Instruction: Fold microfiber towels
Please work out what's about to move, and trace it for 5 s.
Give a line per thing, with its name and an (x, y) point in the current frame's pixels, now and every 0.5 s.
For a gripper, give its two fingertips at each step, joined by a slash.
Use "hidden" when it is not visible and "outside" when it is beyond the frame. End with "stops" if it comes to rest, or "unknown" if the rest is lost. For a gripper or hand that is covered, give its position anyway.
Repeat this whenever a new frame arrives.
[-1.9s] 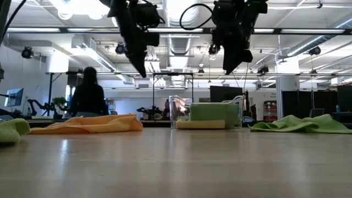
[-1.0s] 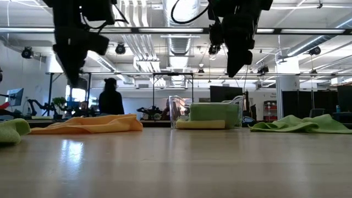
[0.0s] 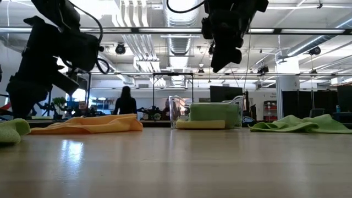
orange microfiber towel: (92, 125) (92, 125) (93, 125) (95, 125) (104, 115) (113, 105) (117, 102) (120, 101) (125, 100) (133, 99) (137, 98)
robot's left gripper: (19, 119)/(17, 121) (15, 123)/(11, 127) (13, 130)/(6, 135) (49, 127)/(49, 127) (100, 83)/(100, 83) (109, 64)/(109, 64) (110, 61)/(110, 61) (116, 56)/(116, 56) (122, 56)/(122, 56) (133, 53)/(133, 53) (137, 50)/(137, 50)
robot's right gripper: (213, 68)/(214, 72) (210, 66)/(211, 70) (210, 66)/(211, 70) (210, 65)/(210, 69) (199, 53)/(198, 58) (179, 48)/(180, 56) (155, 58)/(157, 64) (153, 67)/(156, 73) (151, 60)/(154, 68) (148, 60)/(152, 68) (162, 80)/(167, 85)

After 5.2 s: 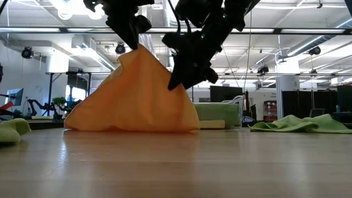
orange microfiber towel: (137, 97) (137, 96) (136, 96) (135, 95) (135, 93) (137, 88) (137, 85) (135, 79) (159, 92) (156, 91) (154, 88)
robot's left gripper: (136, 49)/(136, 49) (136, 45)/(136, 45) (128, 47)/(128, 47) (127, 48)/(127, 48) (120, 51)/(120, 51) (104, 47)/(104, 47) (85, 37)/(85, 37) (71, 31)/(71, 31) (49, 26)/(49, 26) (76, 26)/(76, 26) (127, 14)/(117, 2)
robot's right gripper: (170, 90)/(175, 93) (181, 106)/(186, 107) (194, 112)/(198, 112) (198, 108)/(199, 108) (196, 87)/(196, 87) (196, 64)/(196, 64) (204, 50)/(204, 50) (214, 30)/(214, 30) (219, 6)/(219, 6) outside outside

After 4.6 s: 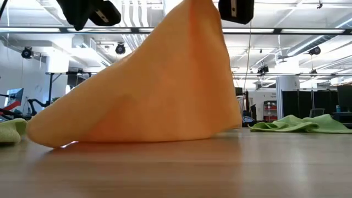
orange microfiber towel: (154, 90) (154, 87) (154, 86) (153, 84) (144, 79) (139, 77) (150, 80) (152, 79) (150, 80) (145, 76) (149, 74)
robot's left gripper: (77, 27)/(75, 26) (142, 6)/outside (167, 23)/(161, 11) (166, 33)/(157, 18) (122, 13)/outside (113, 24)/(96, 2) (90, 61)/(74, 41) (87, 72)/(76, 60) (62, 73)/(62, 72) (73, 39)/(72, 38) (81, 15)/(81, 15)
robot's right gripper: outside outside outside outside (214, 2)/(214, 2) (214, 2)/(214, 2) outside outside outside outside outside

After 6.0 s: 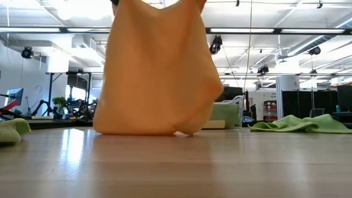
orange microfiber towel: (157, 70) (160, 63) (162, 59) (157, 60) (154, 57) (167, 59) (161, 55) (166, 57) (158, 58) (155, 60) (151, 62)
robot's left gripper: (120, 7)/(120, 7) outside outside outside outside outside outside outside outside outside outside

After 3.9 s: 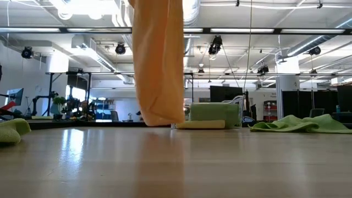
orange microfiber towel: (159, 58) (155, 60) (152, 62) (157, 63) (167, 64) (171, 67) (171, 62) (163, 59) (151, 61) (167, 57) (168, 51)

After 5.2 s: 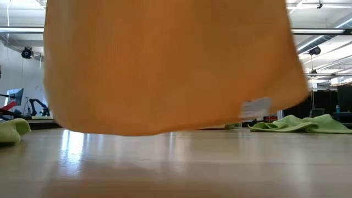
orange microfiber towel: (169, 48) (194, 52) (175, 83) (186, 89) (188, 95) (183, 101) (178, 106) (175, 112) (173, 115) (171, 118) (164, 126)
robot's left gripper: outside outside outside (140, 16)/(140, 16) (144, 48)/(144, 48) (145, 59)/(145, 59) (133, 67)/(133, 67) (108, 92)/(108, 92) (110, 89)/(110, 89) (106, 87)/(106, 87) (104, 87)/(104, 87)
robot's right gripper: outside outside outside (225, 2)/(225, 2) (229, 40)/(229, 40) (222, 55)/(222, 55) (219, 61)/(219, 61) (225, 78)/(225, 78) (228, 86)/(228, 86) (232, 91)/(232, 92) (230, 87)/(229, 90)

